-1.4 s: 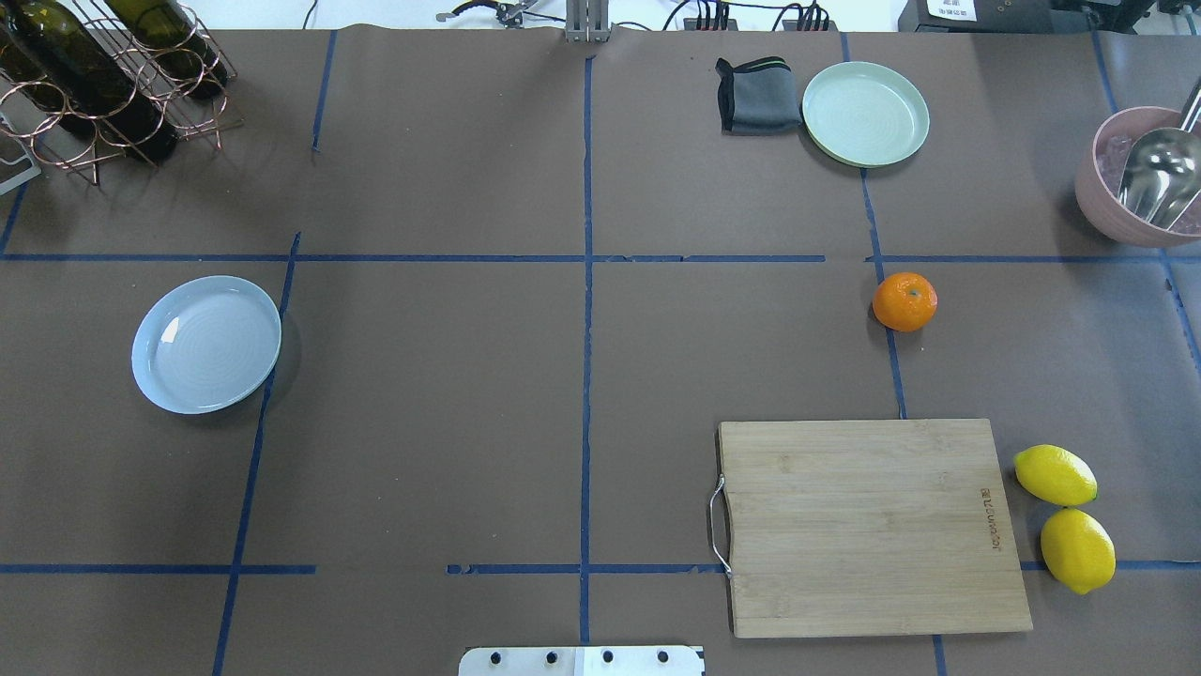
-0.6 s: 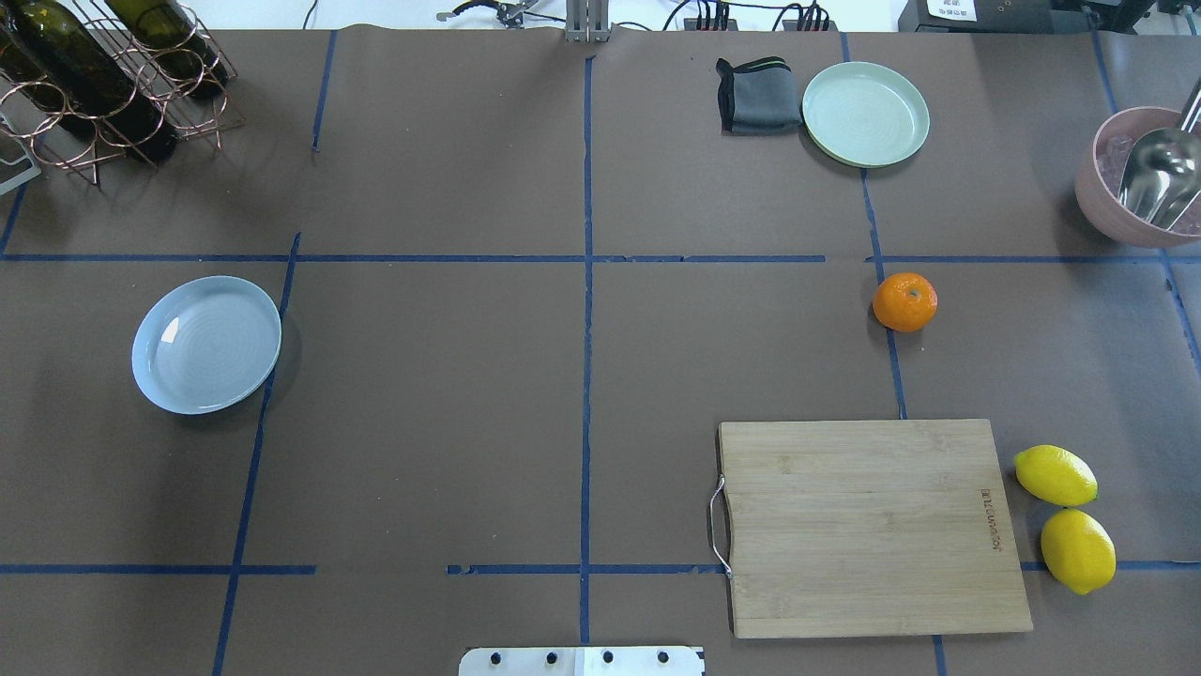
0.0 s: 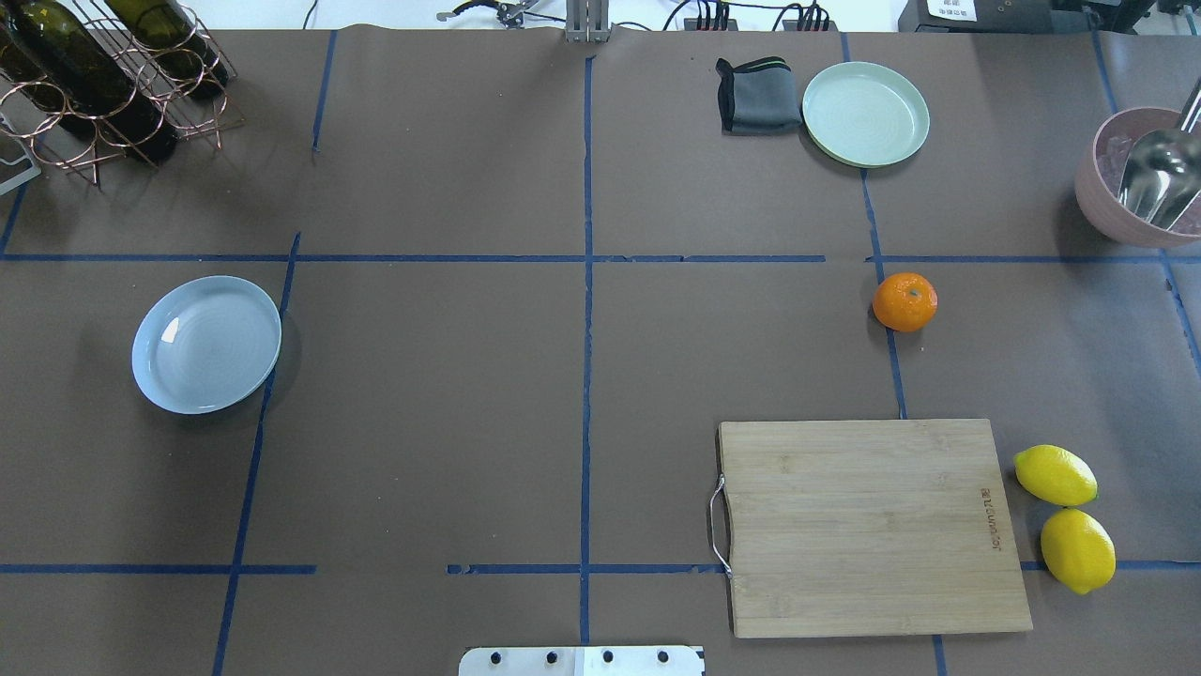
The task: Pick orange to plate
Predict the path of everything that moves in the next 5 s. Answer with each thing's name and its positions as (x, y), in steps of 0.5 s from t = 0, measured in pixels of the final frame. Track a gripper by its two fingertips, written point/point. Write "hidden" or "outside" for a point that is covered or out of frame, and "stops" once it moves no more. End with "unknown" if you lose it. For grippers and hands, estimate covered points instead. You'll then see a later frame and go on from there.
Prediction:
light blue plate: (206, 344) (206, 344) (206, 344) (206, 344) (206, 344) (207, 344) (210, 337) (230, 311) (344, 270) (457, 228) (547, 274)
robot's left gripper: outside (29, 283)/(88, 286) (91, 322)/(145, 320) (119, 337)/(157, 335) (128, 341)/(156, 340) (135, 346)/(158, 345) (146, 346)/(147, 346) (133, 305)/(135, 305) (205, 212)/(206, 211) (377, 242)/(378, 242) (487, 302)/(488, 302)
robot's right gripper: outside outside outside outside outside outside outside outside (1168, 190)/outside (1024, 186)/(1096, 201) (912, 201)/(986, 218)

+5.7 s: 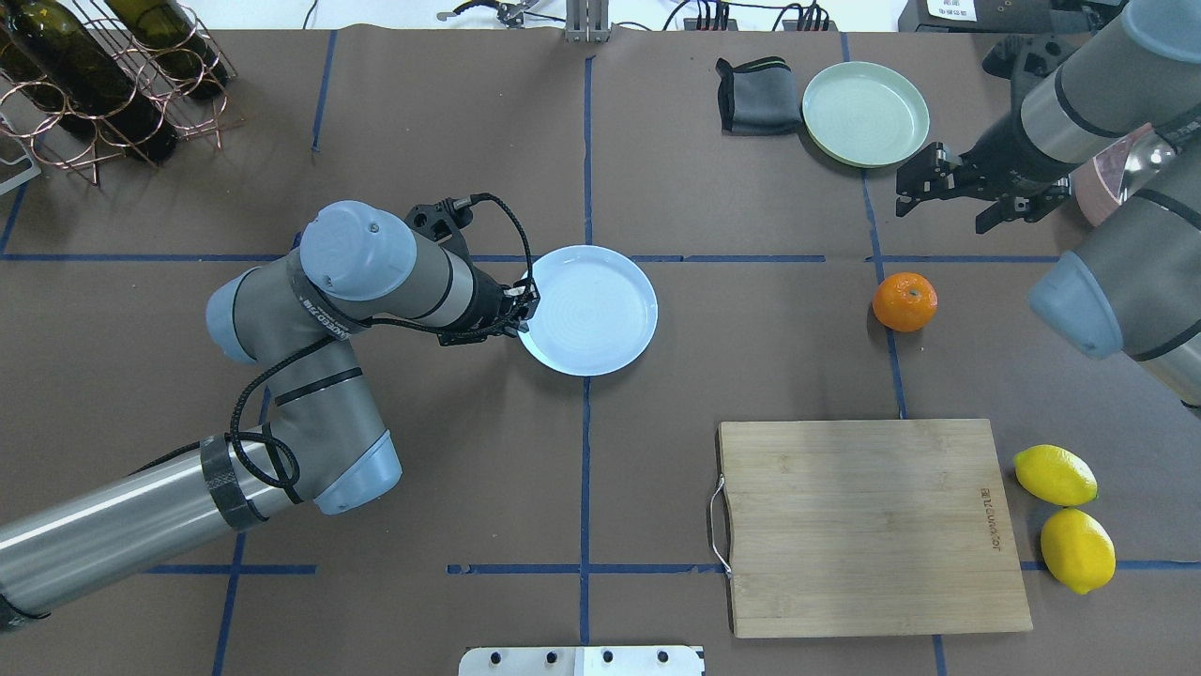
orange: (904, 300) (904, 300) (904, 300) (904, 300) (904, 300) (904, 300) (902, 300) (900, 300) (849, 291) (769, 275) (690, 259)
robot's left gripper: (513, 327)/(520, 324) (475, 315)/(527, 298) (421, 234)/(485, 213) (391, 202)/(455, 179) (387, 203)/(451, 180) (388, 203)/(451, 180) (385, 201)/(449, 177) (382, 197)/(445, 173) (349, 178)/(415, 167) (254, 183)/(323, 186) (108, 129)/(184, 145)
robot's right gripper: (901, 211)/(974, 226) (897, 222)/(971, 236) (876, 253)/(947, 262) (878, 267)/(945, 273) (873, 280)/(940, 285) (874, 289)/(940, 293) (874, 297)/(940, 301) (875, 299)/(927, 302) (849, 276)/(903, 280) (786, 236)/(841, 247) (681, 232)/(735, 246)

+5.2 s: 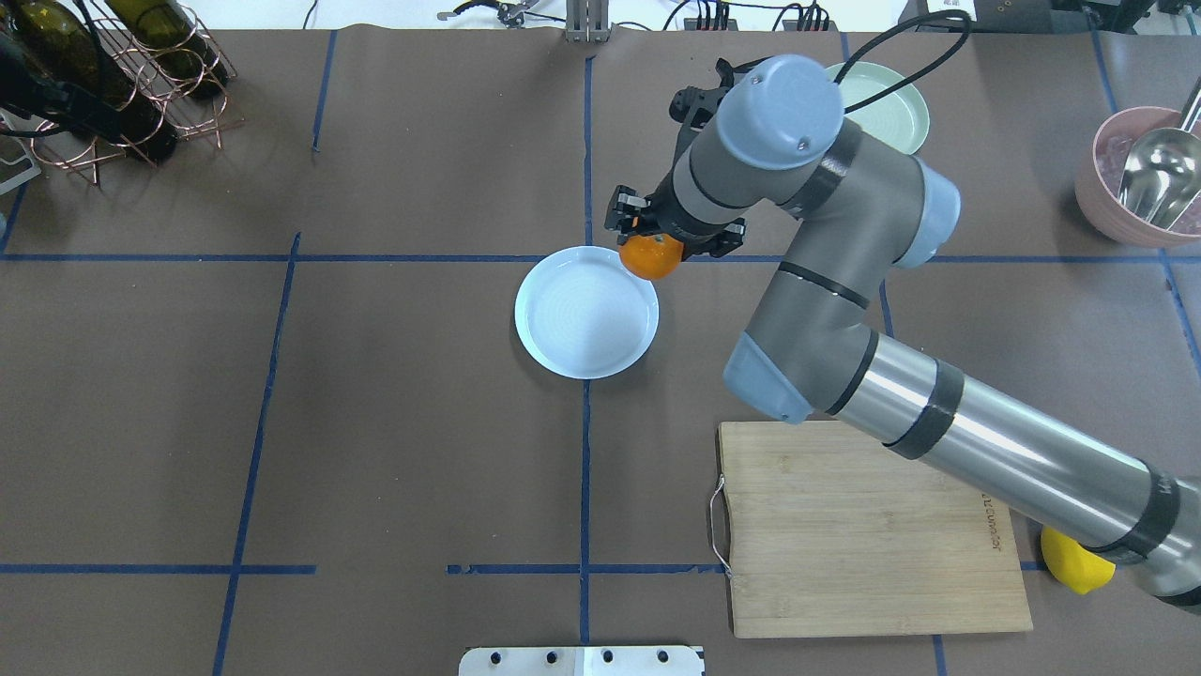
orange: (651, 252) (607, 284) (575, 308) stops
robot's left gripper: (28, 111)/(108, 135) outside/(20, 136) outside outside outside outside outside stops
robot's right gripper: (626, 239)/(680, 253) (562, 287)/(615, 298) (548, 298)/(601, 306) (559, 279)/(626, 285) (670, 252)/(740, 250) (851, 215)/(919, 205) (1065, 206)/(1131, 191) outside outside outside outside

